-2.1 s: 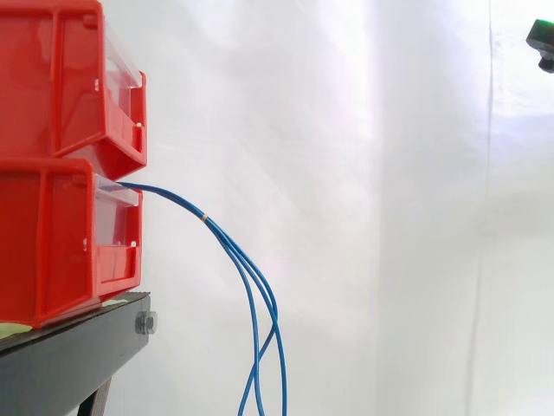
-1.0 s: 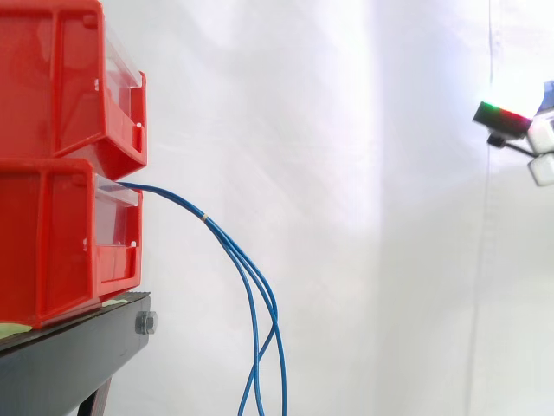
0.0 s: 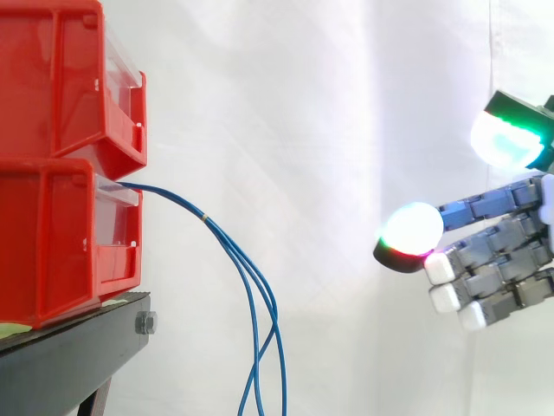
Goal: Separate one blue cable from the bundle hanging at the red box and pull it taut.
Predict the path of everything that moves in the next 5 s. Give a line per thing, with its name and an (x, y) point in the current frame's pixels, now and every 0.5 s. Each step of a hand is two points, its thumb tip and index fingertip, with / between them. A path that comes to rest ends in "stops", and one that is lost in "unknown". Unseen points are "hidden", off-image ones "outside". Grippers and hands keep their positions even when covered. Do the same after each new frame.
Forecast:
five-fingered robot hand: (502, 145)/(411, 229) (452, 184)/(364, 263) (423, 222)/(337, 299) (383, 242)/(298, 324) (361, 250)/(270, 335) (343, 246)/(245, 339) (338, 233)/(233, 325) (333, 220)/(221, 312) (323, 205)/(216, 285) (310, 218)/(225, 269) (311, 221)/(234, 262)

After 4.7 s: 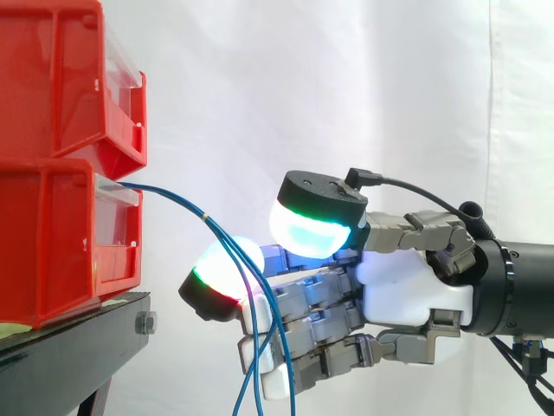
blue cable with tan marker: (244, 254) (250, 251) (246, 253) (245, 255) (244, 254) (249, 251) (255, 248) (261, 246) (274, 237) (281, 231) (281, 231)
blue cable: (235, 259) (241, 258) (237, 259) (236, 259) (236, 259) (242, 258) (250, 257) (258, 257) (274, 251) (289, 245) (292, 244)
blue cable: (248, 262) (256, 259) (250, 261) (249, 262) (248, 262) (255, 260) (262, 257) (269, 255) (282, 246) (291, 239) (292, 238)
five-fingered robot hand: (306, 231)/(230, 267) (314, 214)/(236, 259) (314, 235)/(233, 282) (306, 254)/(222, 299) (293, 238)/(207, 284) (291, 225)/(204, 270) (290, 215)/(205, 258) (290, 205)/(208, 250) (292, 191)/(221, 242) (294, 196)/(230, 233) (295, 205)/(232, 232)

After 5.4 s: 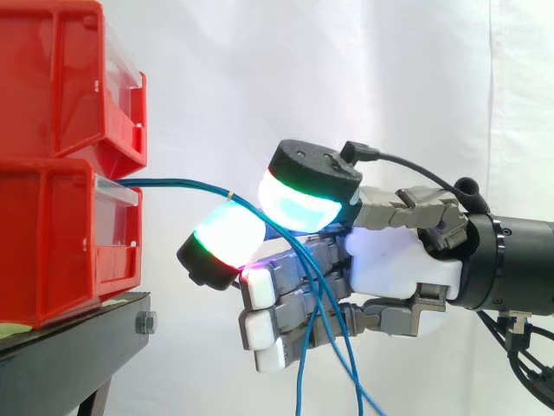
blue cable with tan marker: (282, 231) (284, 231) (285, 230) (286, 229) (288, 227) (293, 223) (299, 225) (300, 224) (302, 223) stops
blue cable: (291, 244) (292, 243) (294, 242) (295, 240) (298, 238) (306, 234) (310, 235) (312, 235) (313, 234) stops
blue cable: (293, 239) (294, 239) (295, 238) (294, 235) (294, 233) (304, 230) (307, 231) (309, 230) (311, 229) stops
five-fingered robot hand: (296, 205)/(232, 232) (312, 213)/(234, 233) (308, 196)/(236, 233) (306, 199)/(241, 230) (307, 209)/(246, 226) (313, 199)/(248, 226) (304, 196)/(256, 231) (309, 198)/(258, 230) (309, 196)/(261, 229) (304, 193)/(265, 231) (312, 193)/(268, 228)

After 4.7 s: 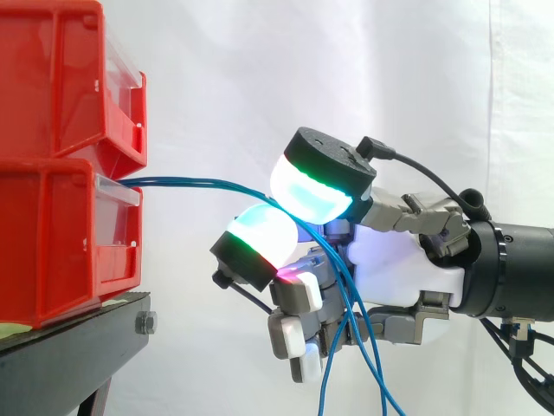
blue cable with tan marker: (304, 224) (307, 219) (307, 220) (307, 222) (310, 224) (314, 224) (315, 223) (315, 224) (314, 224) (314, 228) (312, 232)
blue cable: (314, 236) (319, 231) (320, 234) (321, 236) (326, 238) (330, 238) (331, 238) (330, 238) (329, 238) (326, 240) (319, 240)
five-fingered robot hand: (306, 195)/(266, 232) (316, 192)/(270, 224) (316, 195)/(270, 226) (317, 197)/(270, 227) (325, 205)/(271, 228) (330, 200)/(272, 228) (328, 192)/(272, 228) (324, 190)/(274, 230) (320, 188)/(275, 232) (312, 178)/(275, 235) (313, 201)/(278, 241)

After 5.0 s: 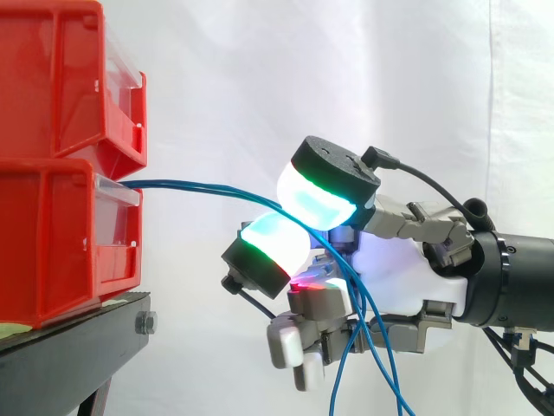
blue cable with tan marker: (312, 232) (312, 222) (312, 231) (312, 234) (313, 237) (316, 241) (315, 241) (313, 235) (318, 245) (324, 232) (328, 222)
blue cable: (319, 240) (274, 251) (269, 258) (269, 259) (272, 260) (275, 261) (274, 261) (269, 262) (279, 274) (294, 268) (302, 264)
blue cable: (319, 237) (291, 237) (280, 252) (280, 252) (284, 253) (288, 253) (287, 253) (285, 256) (295, 269) (310, 261) (318, 256)
five-fingered robot hand: (313, 201)/(278, 241) (341, 243)/(281, 235) (340, 237)/(280, 247) (325, 211)/(276, 253) (319, 206)/(276, 252) (315, 207)/(277, 250) (313, 205)/(276, 244) (313, 203)/(275, 239) (321, 216)/(284, 253) (339, 213)/(304, 250) (356, 209)/(321, 248)

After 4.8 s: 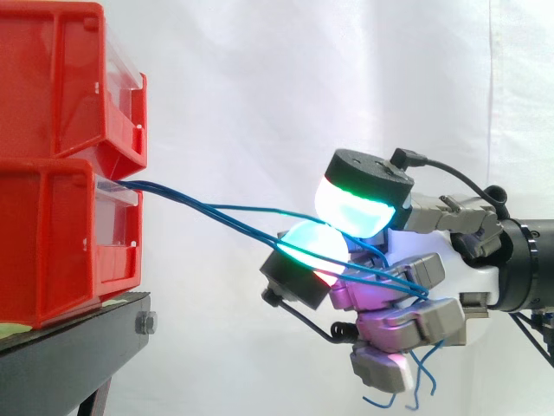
blue cable with tan marker: (327, 224) (329, 218) (332, 213) (335, 205) (339, 196) (340, 186) (341, 175) (346, 184) (353, 219) (353, 239) (350, 238)
blue cable: (303, 263) (301, 264) (299, 265) (302, 265) (305, 263) (304, 259) (303, 254) (302, 265) (297, 296) (292, 313) (288, 315)
blue cable: (319, 257) (317, 255) (315, 254) (319, 254) (323, 251) (328, 239) (334, 227) (337, 232) (337, 259) (334, 266) (331, 258)
five-fingered robot hand: (351, 211)/(316, 249) (363, 207)/(330, 246) (376, 203)/(344, 244) (380, 196)/(349, 237) (383, 188)/(353, 229) (382, 177)/(350, 218) (381, 166)/(347, 207) (385, 174)/(351, 215) (399, 211)/(365, 252) (403, 231)/(367, 273) (394, 229)/(357, 271)

